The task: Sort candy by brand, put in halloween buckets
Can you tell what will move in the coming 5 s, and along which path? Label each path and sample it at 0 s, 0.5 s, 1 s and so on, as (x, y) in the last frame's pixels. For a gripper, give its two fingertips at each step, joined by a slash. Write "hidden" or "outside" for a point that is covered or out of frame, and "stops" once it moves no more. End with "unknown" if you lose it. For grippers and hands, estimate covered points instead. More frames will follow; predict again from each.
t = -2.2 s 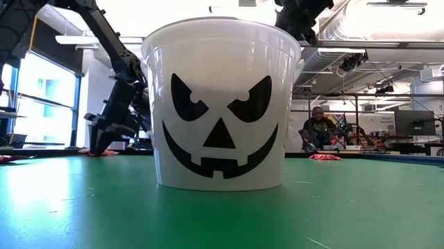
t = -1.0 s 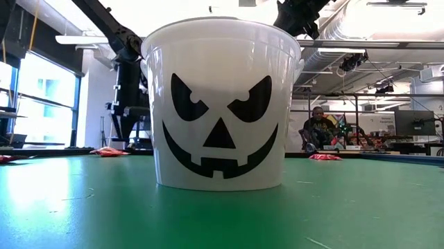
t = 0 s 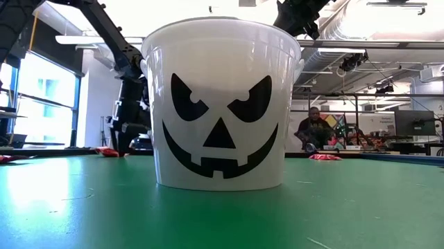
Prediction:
red candy packet: (111, 151) (110, 144) (128, 108) hidden hidden hidden hidden hidden hidden hidden hidden
robot's left gripper: (116, 150)/(119, 153) (118, 150)/(119, 150) (143, 109)/(143, 109) (186, 49)/(186, 49) (227, 69)/(227, 69) (229, 101)/(229, 101) (227, 97)/(228, 94) (204, 44)/(204, 35) (98, 2)/outside outside outside
robot's right gripper: (265, 45)/(265, 45) (265, 45)/(265, 45) (265, 45)/(265, 45) (269, 47)/(269, 47) (291, 32)/(291, 32) (295, 39)/(295, 39) (296, 40)/(296, 40) (296, 39)/(296, 39) (294, 32)/(294, 32) (294, 18)/(294, 18) (296, 12)/(296, 12)

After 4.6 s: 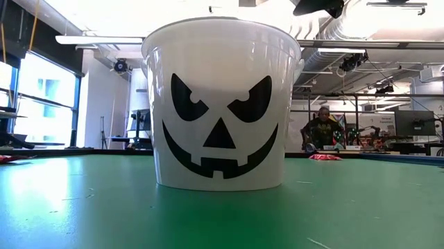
robot's left gripper: outside outside outside outside outside (118, 36)/(118, 36) (206, 47)/(206, 47) (225, 90)/(225, 90) (228, 117)/(228, 117) (232, 95)/(236, 92) (237, 52)/(244, 44)
robot's right gripper: (294, 16)/(294, 16) (296, 12)/(296, 12) (295, 11)/(295, 11) (295, 10)/(295, 10) (294, 12)/(294, 12) (291, 25)/(291, 25) (294, 29)/(294, 29) (298, 39)/(298, 39) (301, 45)/(301, 45) (302, 48)/(302, 48) (307, 67)/(316, 72)

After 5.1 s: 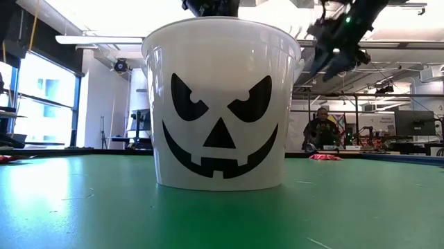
red candy packet: (325, 157) (325, 157) (325, 157) (324, 153) (323, 150) (320, 142) (297, 113) hidden hidden hidden hidden
robot's left gripper: (239, 47)/(246, 39) (229, 10)/(232, 1) (186, 6)/outside (165, 11)/(166, 5) (165, 12)/(166, 6) (163, 22)/(163, 18) (156, 24)/(156, 24) (147, 5)/(147, 4) outside stops
robot's right gripper: (310, 76)/(321, 80) (317, 121)/(334, 121) (315, 151)/(332, 148) (321, 160)/(336, 157) (333, 159)/(334, 159) (322, 142)/(322, 142) (293, 104)/(293, 104) (250, 52)/(250, 52) (213, 60)/(213, 60) (218, 99)/(218, 99) (214, 99)/(223, 102)

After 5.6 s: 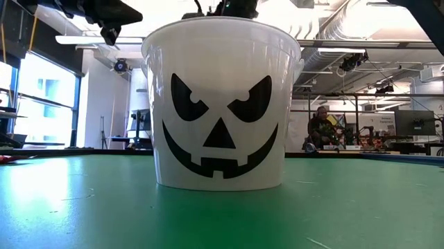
robot's left gripper: (141, 11)/(141, 11) (138, 24)/(138, 24) (138, 29)/(138, 29) (138, 30)/(138, 30) (135, 35)/(135, 35) (118, 53)/(118, 53) (73, 90)/(73, 90) (56, 105)/(52, 102) (36, 128)/(25, 123) (21, 149)/(8, 149) (13, 156)/(2, 156)
robot's right gripper: (217, 88)/(218, 88) (215, 66)/(215, 66) (204, 61)/(204, 61) (197, 70)/(197, 70) (243, 63)/(243, 63) (263, 74)/(263, 74) stops

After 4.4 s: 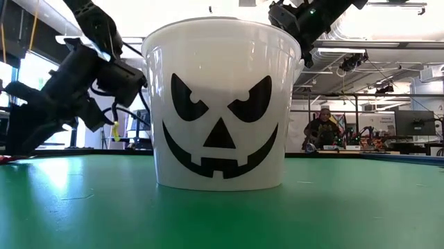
red candy packet: (10, 159) (12, 160) (10, 158) (54, 126) (112, 86) hidden hidden hidden hidden hidden hidden
robot's left gripper: (17, 148)/(3, 147) (17, 154)/(5, 154) outside (50, 124)/(50, 124) (174, 52)/(174, 52) (220, 78)/(220, 78) (223, 90)/(224, 87) (227, 83)/(227, 80) (204, 92)/(204, 92) (198, 90)/(198, 90) (208, 105)/(208, 105)
robot's right gripper: (263, 74)/(263, 74) (263, 74)/(263, 74) (263, 74)/(263, 74) (263, 74)/(263, 74) (263, 74)/(263, 74) (277, 56)/(277, 56) (280, 56)/(280, 56) (280, 56)/(280, 56) (282, 58)/(282, 58) (283, 59)/(283, 59) (312, 68)/(312, 68)

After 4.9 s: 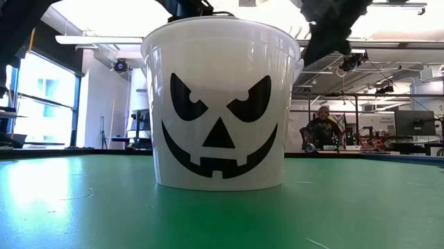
red candy packet: hidden hidden hidden (443, 169) (425, 149) (364, 108) (298, 77) hidden hidden hidden hidden
robot's left gripper: (202, 108)/(202, 108) (229, 48)/(229, 48) (229, 15)/(229, 15) (199, 28)/(199, 28) (195, 27)/(195, 27) (192, 7)/(192, 7) outside outside outside outside outside
robot's right gripper: (300, 66)/(300, 66) (377, 89)/(379, 91) (443, 146)/outside outside outside/(443, 165) (339, 101)/(339, 101) (241, 66)/(241, 66) (227, 102)/(227, 102) (212, 83)/(220, 89) (223, 111)/(224, 111) (215, 82)/(215, 82)

